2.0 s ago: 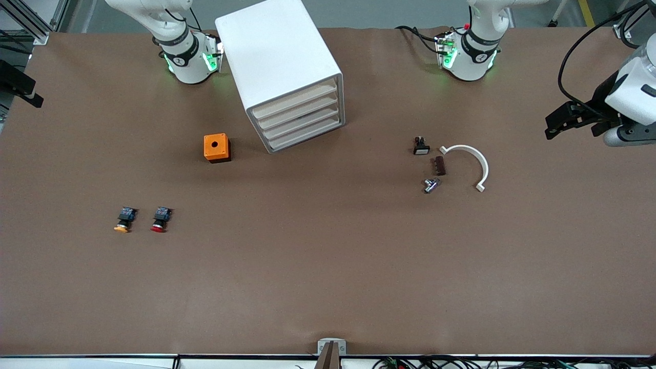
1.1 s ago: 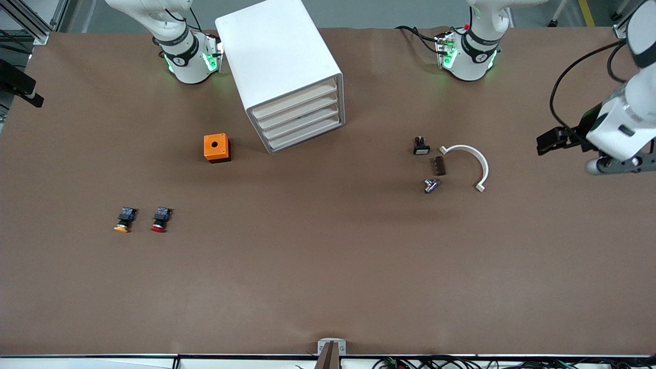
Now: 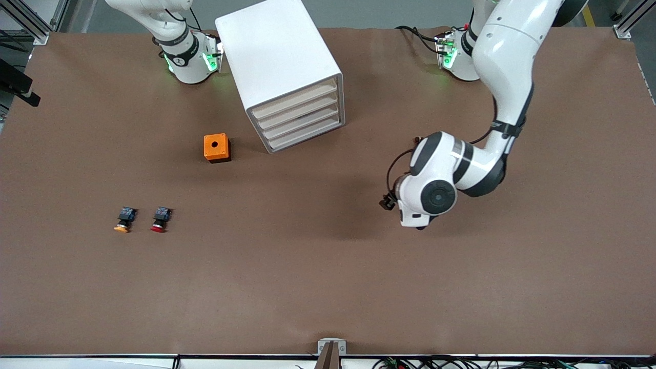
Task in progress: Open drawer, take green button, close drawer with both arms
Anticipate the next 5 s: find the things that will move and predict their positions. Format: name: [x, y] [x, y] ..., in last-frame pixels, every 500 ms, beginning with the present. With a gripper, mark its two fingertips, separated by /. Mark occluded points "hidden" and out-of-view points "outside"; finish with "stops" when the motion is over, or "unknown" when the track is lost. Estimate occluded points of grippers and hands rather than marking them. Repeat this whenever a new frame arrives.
white drawer: [287, 90] [287, 90] [287, 90] [287, 90] [287, 90] [288, 93] [295, 107] [299, 116] [303, 124] [307, 132] [308, 133]
green push button: hidden hidden hidden hidden hidden hidden [315, 127] [318, 133] [322, 141] [325, 148] [326, 150]
robot's left gripper: [385, 196]/[404, 175] [347, 173]/[356, 148] [330, 161]/[328, 136] [323, 145]/[318, 129] [321, 129]/[316, 117] [316, 119]/[314, 114] [321, 130]/[320, 127] [335, 156]/[334, 153] [341, 169]/[339, 156] [363, 195]/[361, 172] [397, 213]/[396, 188]
robot's right gripper: outside/[38, 103] [10, 128]/[54, 129] [15, 139]/[57, 141] [23, 151]/[63, 153] [25, 150]/[65, 153] [31, 147]/[70, 153] [45, 145]/[82, 155] [74, 142]/[108, 158] [171, 143]/[200, 163] [236, 144]/[260, 165] [281, 145]/[302, 166]

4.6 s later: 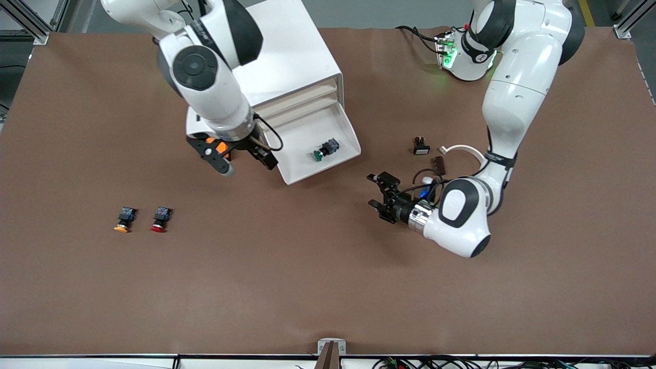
green push button: [326, 150] [326, 150] [326, 150] [326, 150] [326, 150] [326, 150] [326, 150] [319, 158] [286, 188] [243, 208] [200, 229]
robot's left gripper: [368, 199]/[367, 176] [403, 215]/[402, 189] [433, 222]/[435, 194] [443, 219]/[449, 189] [445, 213]/[455, 183] [439, 219]/[449, 189] [437, 223]/[450, 194] [434, 229]/[449, 203] [399, 232]/[419, 211] [356, 214]/[380, 200] [330, 189]/[353, 175]
robot's right gripper: [245, 144]/[269, 165] [286, 143]/[306, 164] [308, 136]/[328, 156] [318, 130]/[337, 149] [320, 133]/[338, 152] [320, 136]/[338, 155] [325, 143]/[333, 151] [323, 148]/[331, 157] [288, 179]/[298, 187] [231, 208]/[243, 213] [191, 225]/[203, 229]

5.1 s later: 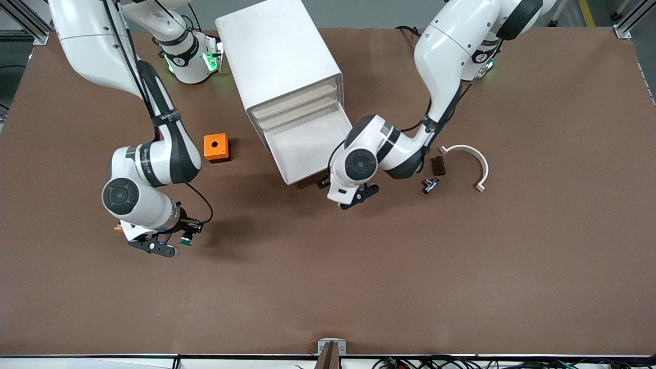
white drawer: [308, 133] [296, 110] [287, 90] stops
green push button: [188, 235] [190, 230] [193, 226] [198, 224] [203, 222] stops
robot's left gripper: [325, 181]/[348, 169] [306, 159]/[329, 148] [297, 137]/[320, 126] [295, 138]/[317, 125] [341, 195]/[361, 176] [414, 224]/[436, 201] [493, 211]/[522, 190] [544, 171]/[583, 157] [542, 123]/[582, 115] [533, 117]/[574, 109] [537, 113]/[578, 109]
robot's right gripper: [184, 226]/[196, 230] [181, 226]/[192, 229] [187, 219]/[199, 222] [195, 217]/[206, 219] [187, 216]/[209, 220] [156, 210]/[185, 213] [116, 185]/[149, 188] [65, 149]/[102, 152] [22, 129]/[66, 132] [19, 127]/[64, 130] [15, 121]/[58, 124]

